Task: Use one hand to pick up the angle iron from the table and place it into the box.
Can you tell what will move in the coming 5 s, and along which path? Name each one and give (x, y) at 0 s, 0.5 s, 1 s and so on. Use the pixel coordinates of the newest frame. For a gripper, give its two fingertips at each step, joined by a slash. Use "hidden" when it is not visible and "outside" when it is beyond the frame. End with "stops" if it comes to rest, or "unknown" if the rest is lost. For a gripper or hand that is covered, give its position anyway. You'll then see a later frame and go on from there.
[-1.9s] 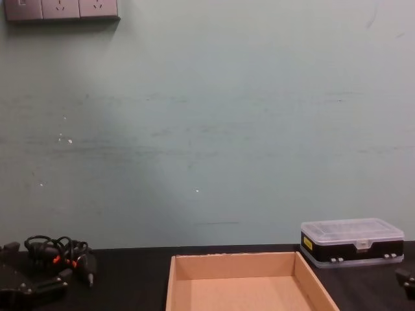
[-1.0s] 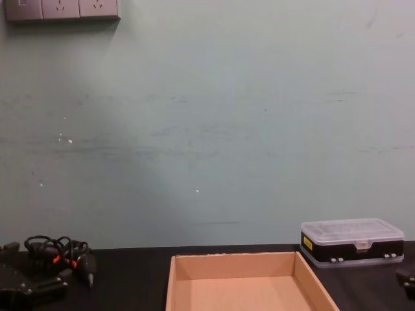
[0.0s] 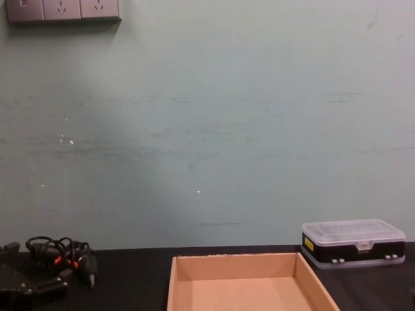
silver angle bracket: hidden hidden hidden hidden hidden hidden hidden hidden hidden (329, 278) (293, 265)
robot's right gripper: outside outside outside outside outside outside outside outside outside (315, 252)/(338, 244) (273, 240)/(293, 232)

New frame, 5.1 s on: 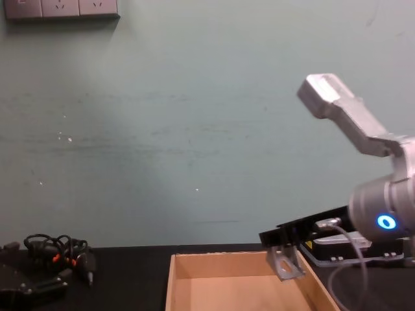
silver angle bracket: (285, 262) (275, 267) (273, 273) (274, 279) (275, 284) stops
robot's right gripper: (266, 239)/(286, 232) (254, 248)/(273, 241) (252, 248)/(274, 241) (243, 252)/(283, 237) (242, 252)/(284, 237) (254, 253)/(299, 239) outside/(343, 294) outside outside outside outside

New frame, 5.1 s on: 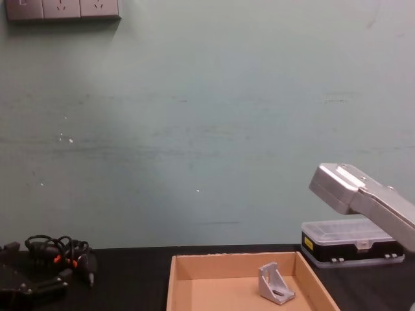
silver angle bracket: hidden hidden hidden hidden (250, 280) (235, 277) (233, 284) (229, 293) stops
robot's right gripper: outside outside outside (267, 299)/(273, 297) (236, 267)/(241, 266) (221, 266)/(226, 264) (220, 271)/(225, 270) (211, 273)/(232, 268) (200, 275)/(242, 266) (206, 284)/(254, 273) outside

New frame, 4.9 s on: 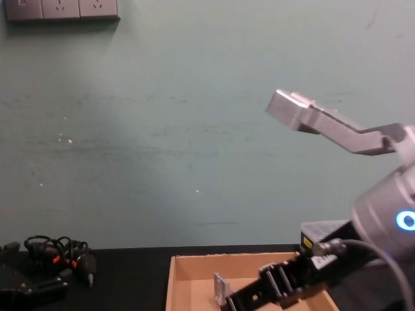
robot's right gripper: outside/(278, 298) outside outside outside outside outside outside outside outside outside outside

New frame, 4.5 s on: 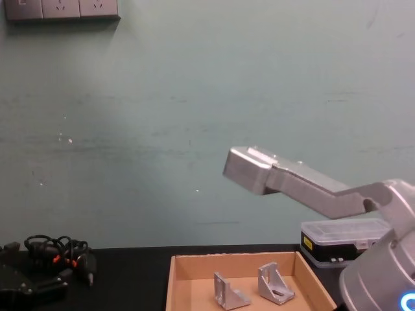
silver angle bracket: hidden hidden hidden hidden hidden hidden (235, 293) (249, 292) (262, 290) (266, 292) (264, 297)
robot's right gripper: outside outside outside outside outside outside (236, 271)/(241, 269) (272, 251)/(277, 249) (271, 262)/(275, 260) (269, 275)/(273, 273) (266, 277)/(269, 275)

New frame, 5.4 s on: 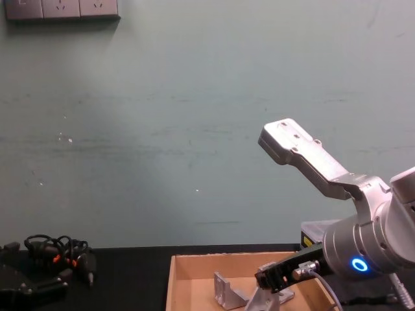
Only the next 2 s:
robot's right gripper: (262, 279)/(272, 273) (251, 286)/(280, 268) (250, 273)/(293, 249) (289, 231)/(338, 206) (297, 226)/(349, 201)

